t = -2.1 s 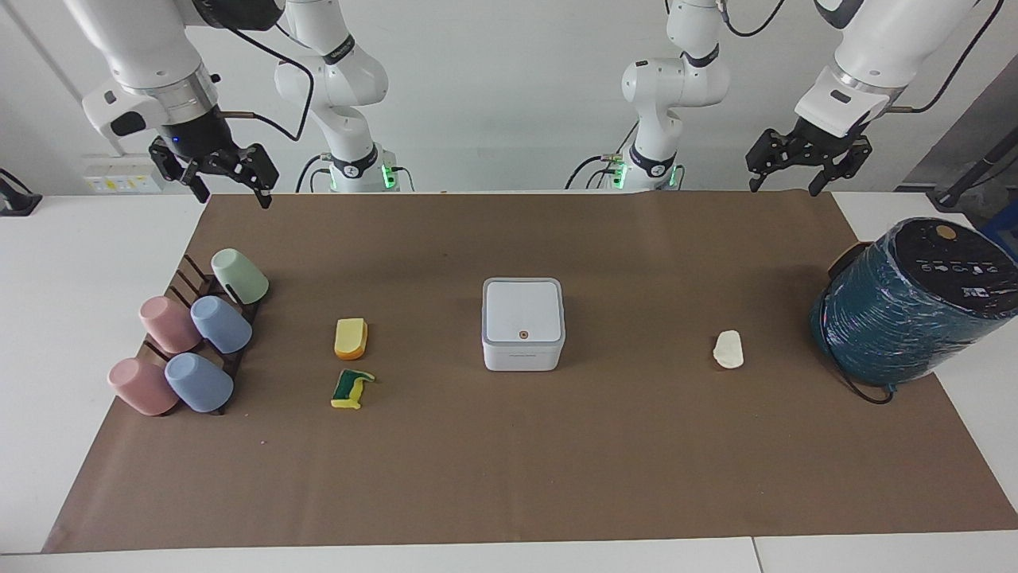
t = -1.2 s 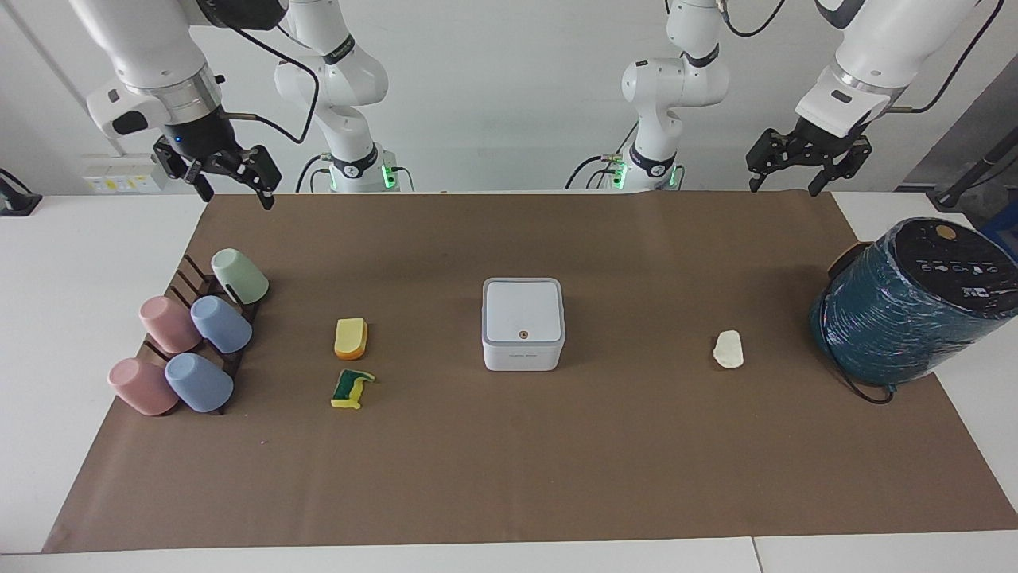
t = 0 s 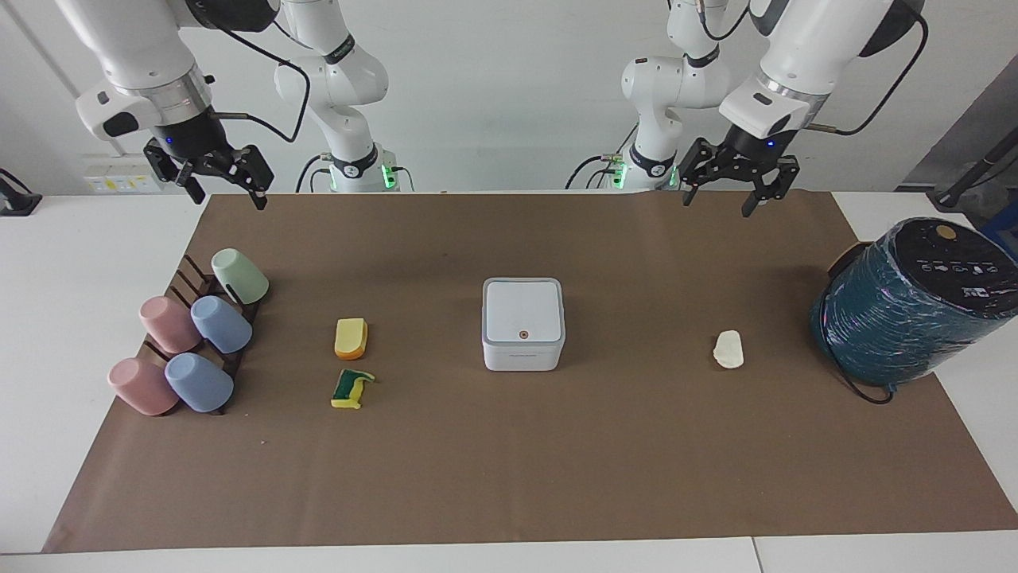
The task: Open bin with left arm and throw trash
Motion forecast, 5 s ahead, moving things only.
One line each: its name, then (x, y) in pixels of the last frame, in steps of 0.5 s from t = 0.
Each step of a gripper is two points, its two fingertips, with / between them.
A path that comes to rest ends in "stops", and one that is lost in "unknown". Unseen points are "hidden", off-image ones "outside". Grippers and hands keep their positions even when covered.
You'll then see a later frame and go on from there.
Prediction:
white bin lid: (522, 309) (522, 309) (522, 309) (522, 309) (522, 309) (522, 306) (523, 284) (523, 274) stops
green and yellow sponge scrap: (350, 388) (350, 388) (350, 388) (350, 388) (350, 388) (350, 388) (350, 389) (349, 387) (383, 360) (463, 324) (518, 314)
robot's left gripper: (690, 202)/(745, 212) (606, 227)/(658, 237) (546, 285)/(594, 295) (528, 310)/(553, 316) (519, 326)/(520, 326) (520, 322)/(520, 323) (555, 267)/(556, 267) (603, 273)/(640, 276) (649, 303)/(697, 309) (686, 319)/(733, 325) (710, 341)/(756, 348)
robot's right gripper: (202, 200)/(260, 205) (212, 253)/(272, 255) (261, 354)/(318, 353) (303, 401)/(355, 396) (328, 410)/(376, 405) (328, 405)/(375, 400) (325, 395)/(369, 391) (340, 396)/(359, 395) (369, 366)/(371, 366) (471, 328)/(473, 328) (518, 315)/(520, 316)

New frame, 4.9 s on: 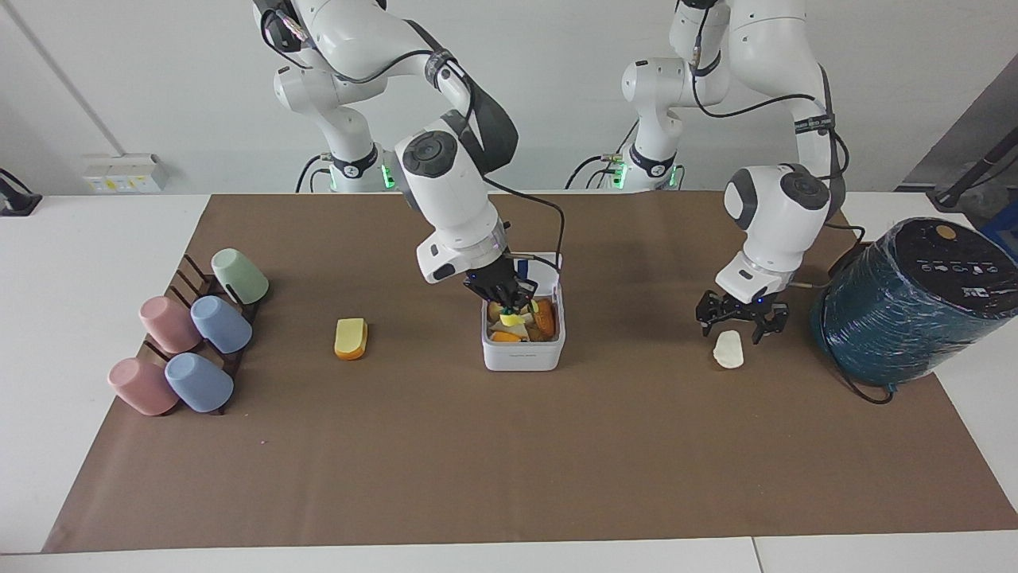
green and yellow sponge scrap: (517, 309) (522, 328) (523, 328) (523, 328) (523, 328) (523, 328) (523, 328) (523, 328) (523, 328) (539, 329) (539, 329)
yellow and orange sponge piece: (350, 337) (350, 337) (350, 337) (350, 337) (350, 337) (350, 337) (350, 337) (350, 339) (351, 341) (365, 328) (451, 312)
off-white scrap: (728, 349) (728, 349) (730, 353) (719, 335) (691, 315) (631, 292) (563, 277) (526, 272) (510, 306) stops
robot's left gripper: (708, 335)/(754, 342) (712, 352)/(756, 358) (721, 356)/(738, 359) (721, 341)/(727, 342) (694, 312)/(700, 314) (631, 293)/(636, 296) (564, 278)/(570, 281) (527, 274)/(532, 278) (508, 263)/(536, 283) (525, 252)/(567, 280) (626, 246)/(677, 265)
robot's right gripper: (513, 314)/(515, 315) (507, 315)/(529, 321) (491, 310)/(534, 320) (375, 337)/(423, 343) (340, 333)/(384, 334) (332, 338)/(376, 333) (324, 346)/(368, 339) (337, 348)/(361, 344) (348, 343)/(352, 343) (362, 328)/(366, 328) (451, 313)/(455, 313)

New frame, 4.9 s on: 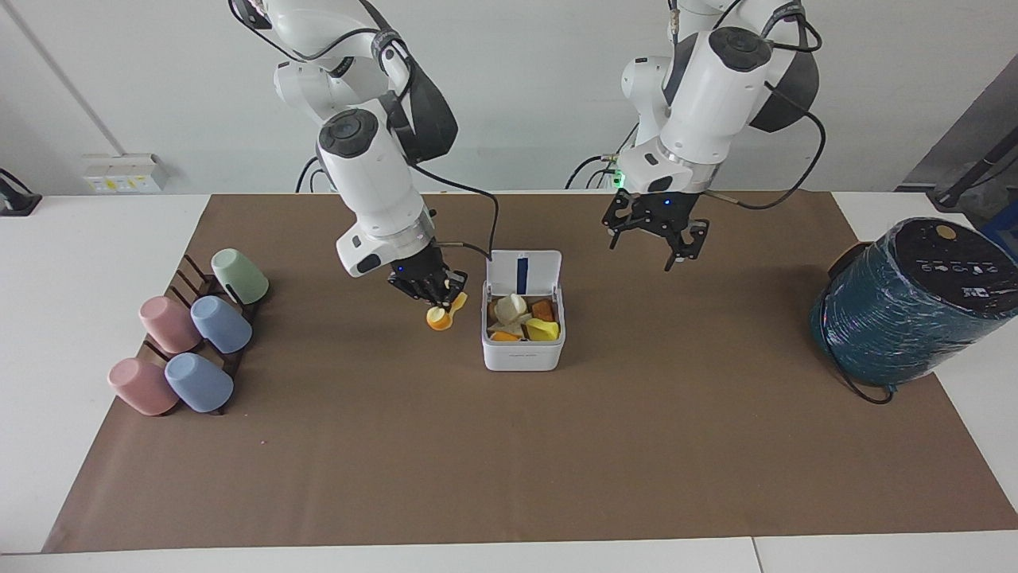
yellow and orange sponge piece: (444, 312) (510, 317) (520, 321) (523, 322) (533, 322) stops
robot's left gripper: (617, 247)/(667, 267) (676, 233)/(729, 242) (720, 217)/(772, 219) (754, 203)/(808, 201) (769, 201)/(823, 199) (774, 200)/(827, 198) (801, 194)/(853, 192) (802, 184)/(858, 183) (795, 182)/(852, 183) (784, 184)/(840, 186) (784, 184)/(839, 185)
robot's right gripper: (443, 312)/(447, 312) (510, 315)/(514, 316) (516, 320)/(524, 321) (503, 317)/(529, 322) (492, 304)/(535, 313) (476, 304)/(522, 311) (481, 320)/(525, 328) (498, 316)/(518, 319) (482, 309)/(511, 314) (359, 310)/(412, 319) (251, 254)/(307, 265)

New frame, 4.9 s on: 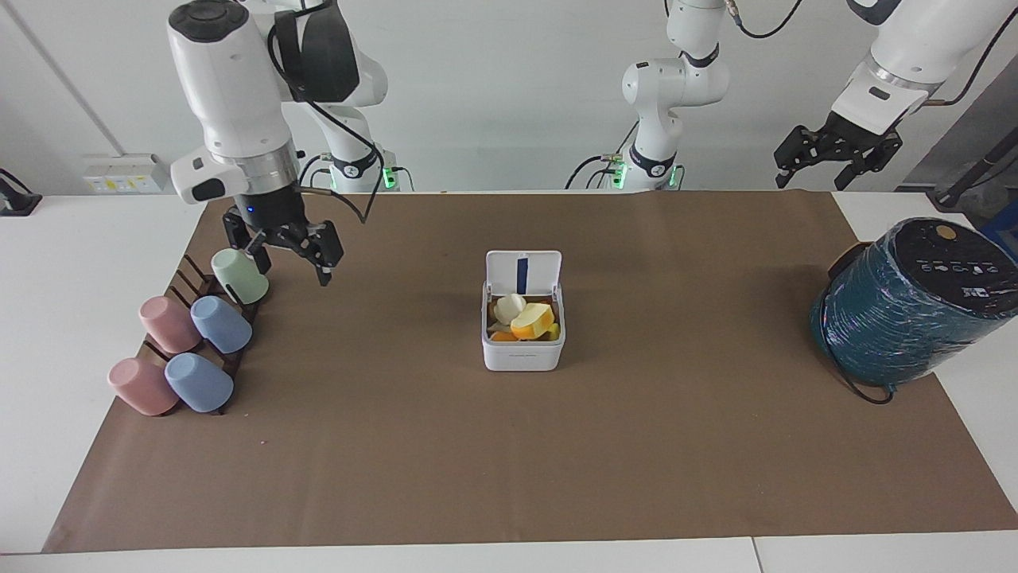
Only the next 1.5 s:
robot's right gripper: (270, 272)/(326, 282) (189, 198)/(246, 208) (191, 202)/(249, 209) (203, 199)/(259, 206)

